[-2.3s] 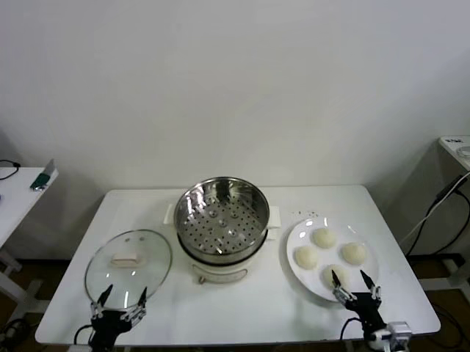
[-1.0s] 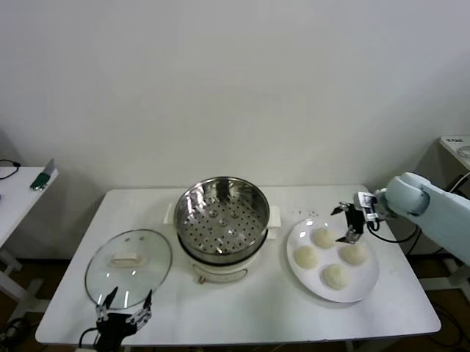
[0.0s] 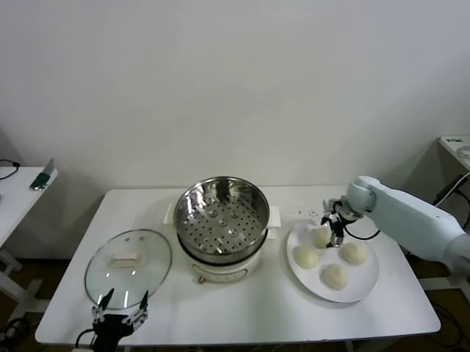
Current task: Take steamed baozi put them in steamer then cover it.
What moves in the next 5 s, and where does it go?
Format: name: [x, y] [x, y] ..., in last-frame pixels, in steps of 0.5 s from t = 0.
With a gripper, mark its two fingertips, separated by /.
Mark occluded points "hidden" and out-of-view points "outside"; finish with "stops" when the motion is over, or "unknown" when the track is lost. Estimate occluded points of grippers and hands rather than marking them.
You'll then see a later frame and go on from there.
white baozi: [324, 238] [322, 236] [299, 185] [239, 178] [225, 197] [225, 202] stops
robot's right gripper: [324, 227]/[329, 249] [320, 221]/[325, 238] [273, 166]/[287, 183] [225, 184]/[246, 190] [216, 198]/[237, 200] [213, 200]/[237, 203] [219, 184]/[246, 191] [291, 182]/[311, 203] [317, 229]/[326, 256] [311, 240]/[316, 266] [307, 244]/[311, 266]

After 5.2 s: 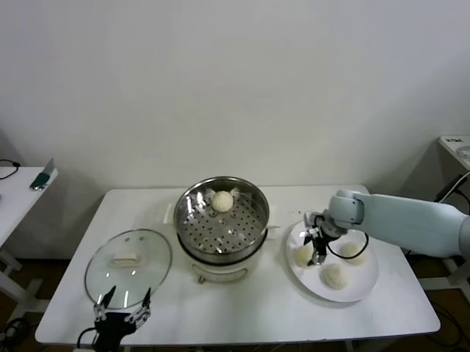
white baozi: [305, 255] [308, 235] [277, 183] [221, 197] [200, 216] [197, 221] stops
white baozi: [336, 276] [336, 276] [336, 276] [336, 276] [336, 276] [336, 276] [336, 276] [336, 276] [336, 276] [335, 272] [335, 264]
robot's right gripper: [308, 244]/[312, 265] [309, 213]/[315, 233] [259, 170]/[266, 191] [210, 190]/[217, 210] [198, 208]/[206, 228] [206, 195]/[216, 220] [294, 196]/[305, 222] [331, 245]/[340, 273] [336, 258]/[344, 285] [336, 262]/[342, 283] [335, 252]/[343, 272]

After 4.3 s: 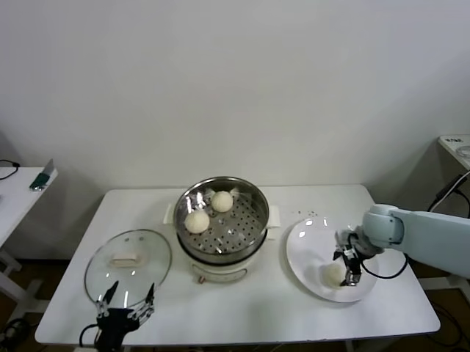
white baozi: [336, 276] [335, 267] [322, 234] [270, 202] [232, 218] [222, 235] [219, 240] stops
white baozi: hidden hidden [354, 253] [354, 253] [354, 253] [354, 253] [354, 253] [354, 253] [354, 253] [353, 253] [339, 226]
robot's right gripper: [336, 260]/[343, 285] [335, 260]/[342, 281] [318, 212]/[331, 230] [247, 186]/[270, 196] [219, 221]/[243, 224] [210, 236]/[236, 238] [228, 208]/[257, 216] [324, 192]/[343, 215] [353, 227]/[364, 252] [354, 242]/[363, 265] [349, 229]/[355, 246]

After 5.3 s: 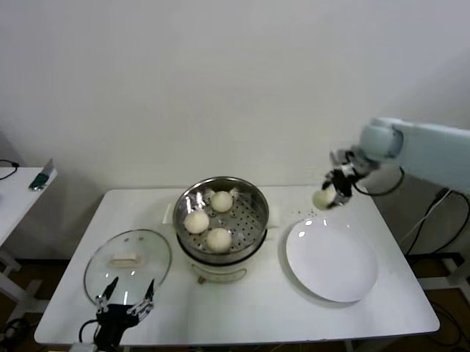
white baozi: [325, 198] [260, 197] [240, 214] [240, 220] stops
robot's left gripper: [117, 277]/[151, 279] [115, 277]/[150, 279] [114, 277]/[149, 278] [114, 276]/[148, 277] [105, 259]/[141, 258] [102, 250]/[138, 252] [92, 247]/[129, 253] [88, 251]/[113, 263] [107, 257]/[119, 271] [116, 245]/[123, 260] [119, 245]/[123, 253]
robot's right gripper: [319, 188]/[325, 206] [248, 187]/[255, 206] [242, 207]/[249, 225] [237, 204]/[246, 229] [257, 156]/[254, 183] [312, 144]/[294, 162] [356, 190]/[331, 200] [367, 242]/[340, 247] [373, 254]/[345, 257] [377, 260]/[348, 261] [377, 264]/[348, 264]

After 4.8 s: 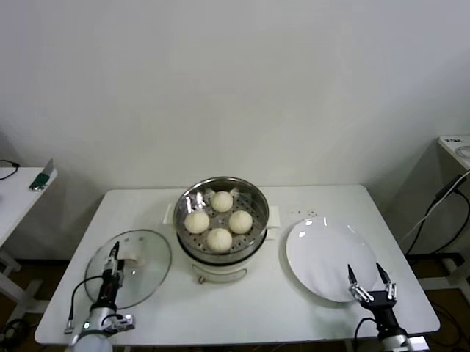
glass lid with white handle: [128, 268] [126, 253] [125, 237] [123, 221] [169, 217] [218, 214] stops
robot's left gripper: [117, 243]/[123, 254] [120, 248]/[122, 251] [109, 232]/[110, 233] [112, 198]/[113, 200] [159, 193]/[160, 195] [208, 189]/[208, 190] [215, 190]/[216, 192] [216, 190]/[216, 192] [216, 183]/[219, 199] [189, 182]/[204, 202] [131, 211]/[163, 222]

